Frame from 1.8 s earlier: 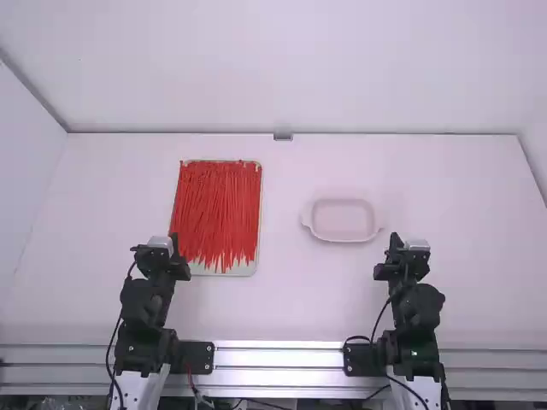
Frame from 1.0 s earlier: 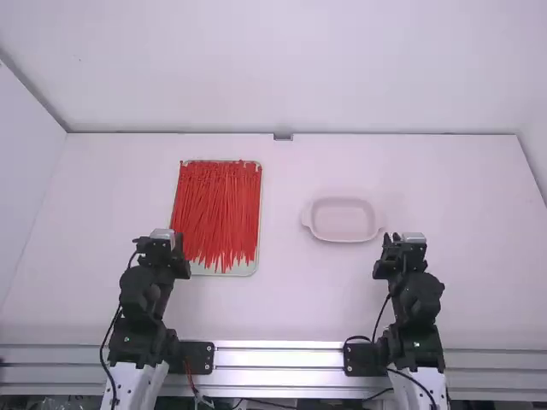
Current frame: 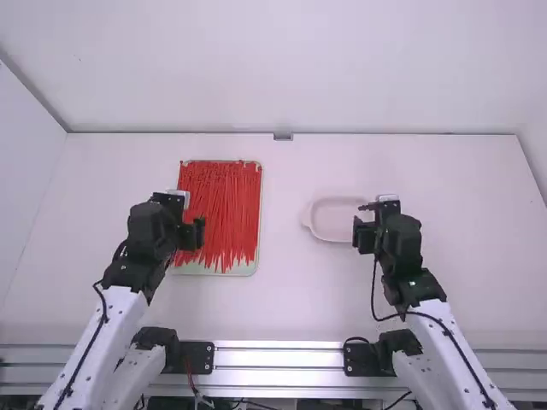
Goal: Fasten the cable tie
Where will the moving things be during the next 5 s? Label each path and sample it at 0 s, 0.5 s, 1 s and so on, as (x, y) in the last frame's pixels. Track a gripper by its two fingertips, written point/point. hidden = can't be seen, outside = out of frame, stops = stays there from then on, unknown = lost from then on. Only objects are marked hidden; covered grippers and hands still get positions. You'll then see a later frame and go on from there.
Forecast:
robot's left gripper: (178, 216)/(205, 219) (181, 212)/(214, 215) (183, 212)/(217, 215) (184, 211)/(218, 213) (183, 205)/(217, 207) (183, 206)/(217, 208) (183, 204)/(217, 206) (183, 189)/(218, 191) (195, 173)/(226, 174) (199, 168)/(229, 170) (207, 168)/(236, 170)
robot's right gripper: (355, 217)/(383, 214) (338, 212)/(373, 206) (330, 212)/(365, 203) (332, 212)/(368, 204) (330, 213)/(365, 205) (330, 213)/(365, 205) (332, 212)/(368, 204) (342, 209)/(377, 204) stops

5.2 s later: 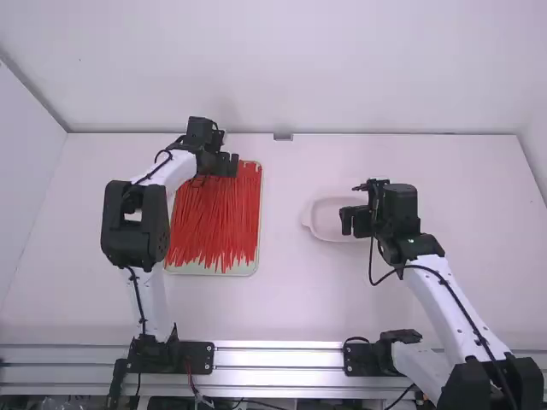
robot's left gripper: (207, 164)/(237, 167) (214, 167)/(234, 168) (220, 166)/(231, 167) (219, 163)/(232, 163) (218, 164)/(232, 165) (219, 156)/(235, 156) (217, 155)/(232, 155) (218, 163)/(232, 163) (218, 165)/(232, 165) stops

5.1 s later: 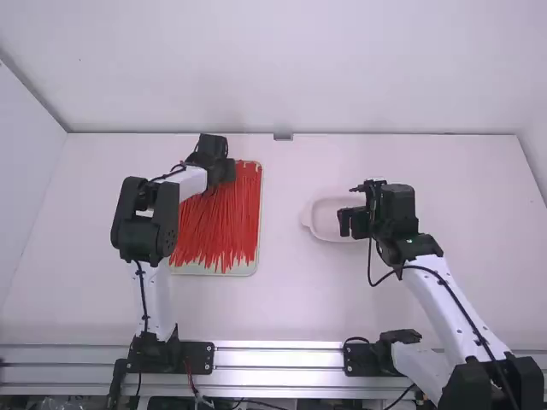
red cable tie: (217, 211) (217, 211) (217, 211) (217, 211) (217, 211) (215, 207) (206, 202) (190, 215) (197, 226) (213, 211) (225, 199)
robot's left gripper: (219, 169)/(232, 168) (221, 169)/(229, 168) (222, 169)/(228, 169) (223, 169)/(226, 169) (224, 169)/(225, 169) (223, 168)/(224, 168) (212, 145)/(212, 145) (194, 145)/(194, 145) (198, 169)/(199, 169) (223, 157)/(223, 157) (239, 153)/(239, 153)
robot's right gripper: (338, 212)/(373, 207) (338, 212)/(372, 207) (338, 212)/(372, 207) (338, 213)/(372, 207) (338, 213)/(372, 207) (338, 213)/(372, 207) (338, 212)/(372, 207) (337, 213)/(371, 207) (324, 211)/(355, 201) (306, 211)/(329, 191) (296, 212)/(310, 179)

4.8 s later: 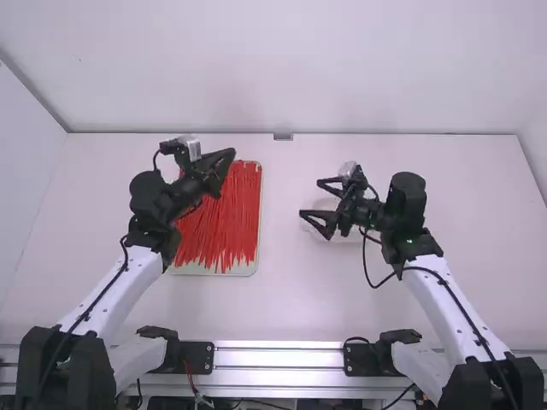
red cable tie: (221, 202) (231, 194) (241, 187) (253, 184) (259, 183) (259, 184) (260, 184) (262, 184) (266, 185) (276, 185) (292, 182)
robot's left gripper: (233, 151)/(234, 151) (243, 146)/(244, 147) (253, 135)/(253, 135) (272, 137)/(272, 137) (277, 139)/(277, 139) (277, 139)/(277, 139) (278, 138)/(278, 138) (278, 138)/(278, 138) (281, 140)/(281, 140) (276, 131)/(285, 155) (266, 125)/(275, 149)
robot's right gripper: (300, 212)/(316, 183) (284, 208)/(299, 173) (279, 188)/(299, 155) (279, 176)/(293, 146) (271, 176)/(278, 147) (270, 179)/(277, 149) (270, 181)/(276, 150) (267, 183)/(272, 152) (267, 168)/(267, 168) (279, 164)/(279, 164) (295, 162)/(295, 162)

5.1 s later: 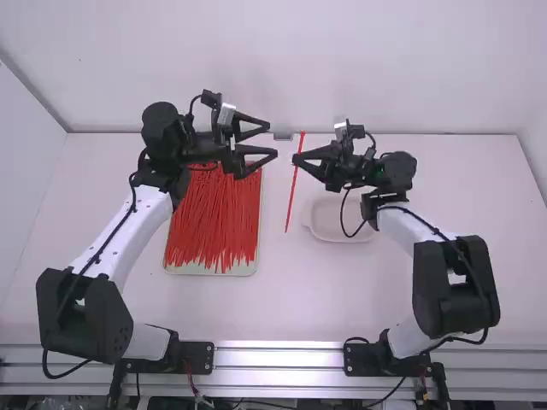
red cable tie: (294, 181) (286, 174) (282, 176) (277, 177) (276, 176) (276, 176) (276, 175) (273, 174) (268, 176) stops
robot's left gripper: (270, 126)/(277, 153) (274, 131)/(278, 160) (275, 135)/(277, 151) (276, 136)/(277, 147) (276, 138)/(277, 145) (281, 144)/(281, 144) (281, 144)/(281, 144) (277, 138)/(277, 138) (272, 115)/(272, 115) (266, 114)/(266, 114) (266, 120)/(266, 120)
robot's right gripper: (293, 158)/(293, 158) (281, 154)/(281, 154) (273, 159)/(273, 159) (271, 161)/(271, 161) (270, 161)/(270, 161) (270, 160)/(270, 160) (271, 160)/(270, 159) (275, 191)/(267, 150) (277, 197)/(266, 154) (290, 190)/(284, 144) (287, 202)/(284, 163)

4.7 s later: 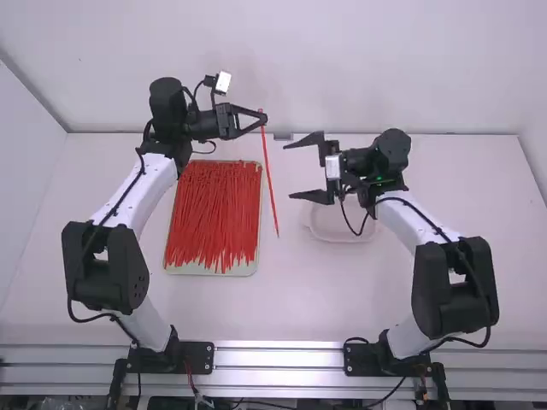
red cable tie: (269, 173) (269, 176) (268, 179) (270, 182) stops
robot's left gripper: (266, 117)/(266, 117) (266, 120)/(266, 120) (265, 125)/(265, 125) (264, 128)/(264, 128) (266, 130)/(266, 130) (265, 130)/(265, 129) (265, 130)/(265, 130) (265, 130)/(265, 130) (265, 130)/(265, 130) (267, 131)/(267, 130) (271, 132)/(271, 132)
robot's right gripper: (289, 195)/(284, 149) (286, 201)/(284, 165) (286, 199)/(284, 168) (283, 199)/(282, 171) (272, 206)/(270, 182) (267, 212)/(265, 195) (269, 208)/(268, 203) (269, 209)/(268, 202) (270, 214)/(270, 209) stops

